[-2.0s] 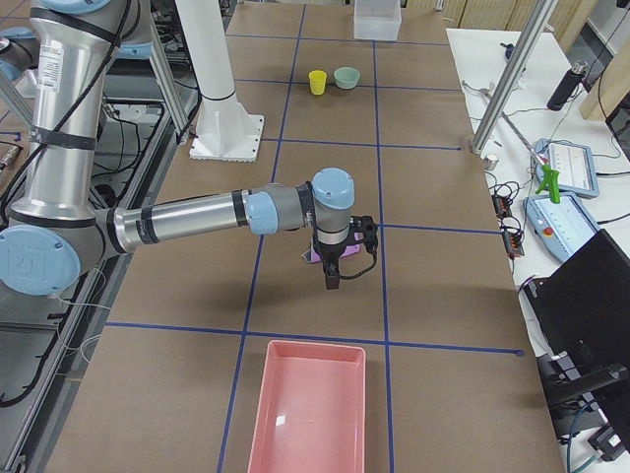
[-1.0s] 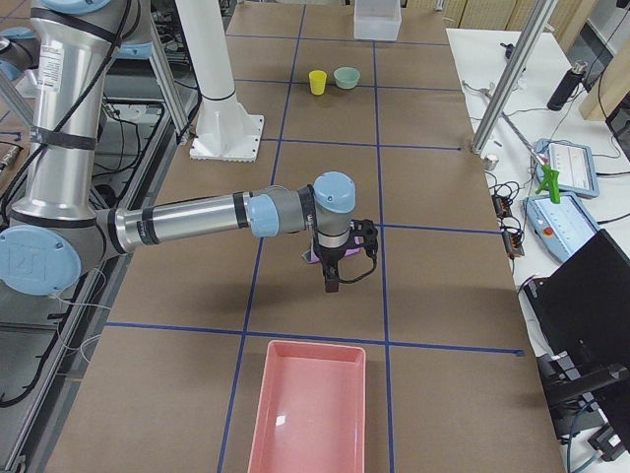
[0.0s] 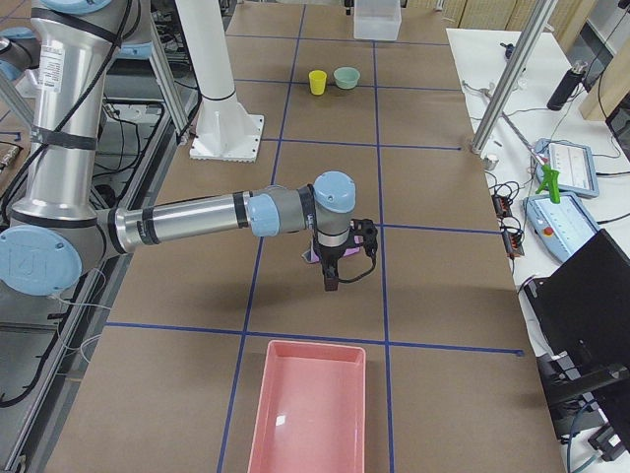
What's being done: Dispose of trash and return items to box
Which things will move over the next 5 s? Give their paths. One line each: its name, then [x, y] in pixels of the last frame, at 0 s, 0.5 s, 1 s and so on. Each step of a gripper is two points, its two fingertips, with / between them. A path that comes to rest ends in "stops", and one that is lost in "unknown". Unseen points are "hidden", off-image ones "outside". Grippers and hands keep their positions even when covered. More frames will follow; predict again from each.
pale green bowl: [346, 78] [346, 78] [346, 78] [346, 80] [350, 76] [356, 58] [361, 32] [367, 7] [369, 9] [372, 15] [374, 20]
robot's left gripper: [343, 18]/[341, 25] [344, 44]/[344, 51] [340, 57]/[339, 65] [340, 63]/[340, 69] [341, 69]/[341, 69] [356, 37]/[356, 37] [365, 8]/[365, 8] [362, 0]/[362, 0] outside outside outside

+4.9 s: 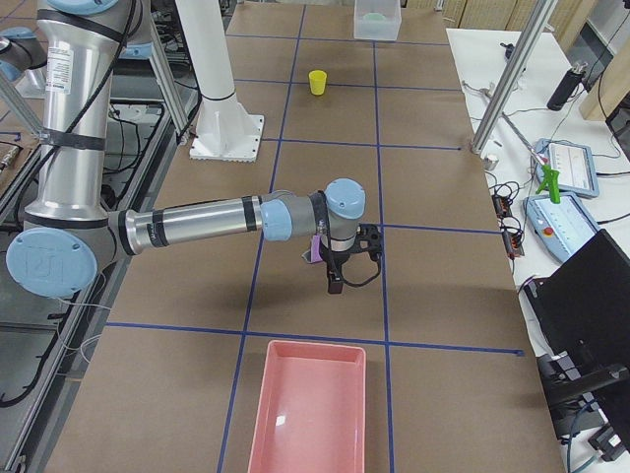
purple cloth: [331, 246] [331, 246] [331, 246] [331, 246] [331, 246] [331, 246] [331, 246] [331, 252] [322, 291] [313, 332] [307, 380]
robot's right gripper: [328, 261]/[332, 291] [330, 251]/[335, 279] [345, 239]/[348, 265] [346, 231]/[347, 255] [348, 229]/[350, 252] [346, 234]/[347, 254] [345, 246]/[345, 248] [353, 241]/[353, 242] [345, 276]/[345, 278] [328, 340]/[328, 341] [331, 391]/[331, 393]

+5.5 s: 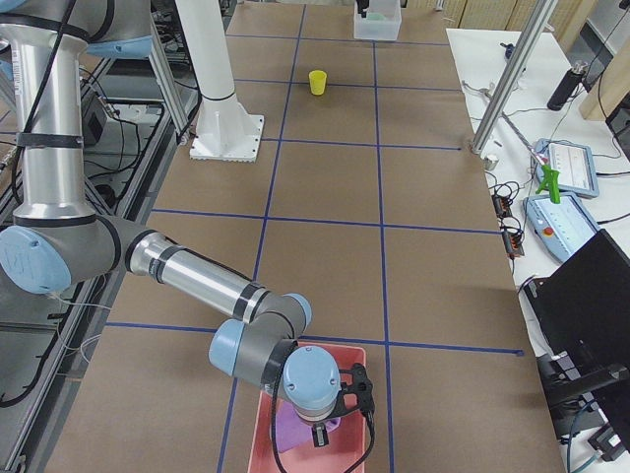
yellow cup: [317, 82] [317, 82] [317, 82] [317, 82] [322, 75] [329, 65] [337, 55] [358, 21] [367, 6] stops
purple cloth: [301, 425] [309, 427] [317, 430] stops
robot's left gripper: [356, 8]/[359, 11] [333, 36]/[337, 41] [316, 55]/[318, 62] [313, 64]/[316, 71] [312, 68]/[315, 75] [313, 72]/[313, 72] [325, 51]/[325, 51] [354, 13]/[354, 13] outside stops
robot's right gripper: [318, 412]/[318, 415] [325, 392]/[330, 418] [342, 349]/[349, 391] [345, 339]/[352, 379] [346, 336]/[353, 375] [351, 323]/[357, 362] [362, 268]/[365, 303] [361, 234]/[361, 265] [356, 220]/[354, 247] stops

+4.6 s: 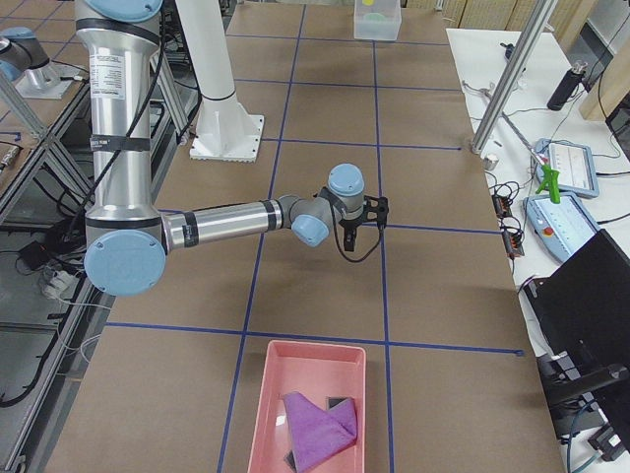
robot's right gripper: [354, 221]/[352, 247] [353, 222]/[351, 248] [353, 221]/[351, 247] [353, 221]/[351, 247] [352, 222]/[351, 247] [352, 221]/[350, 247] [352, 220]/[350, 246] [352, 219]/[351, 245] [351, 217]/[349, 243] [347, 222]/[344, 251] [336, 253]/[335, 284]

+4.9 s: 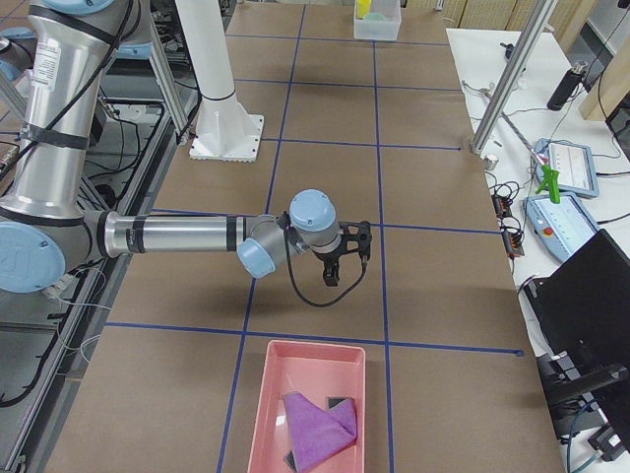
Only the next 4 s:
robot's left gripper: outside outside/[352, 2] outside/[348, 5] outside/[342, 5] outside/[342, 4] outside/[341, 5] outside/[342, 0] outside outside
robot's right gripper: [337, 249]/[336, 281] [342, 261]/[345, 293] [348, 268]/[357, 300] [348, 261]/[356, 294] [343, 254]/[352, 287] [335, 254]/[343, 287] stops

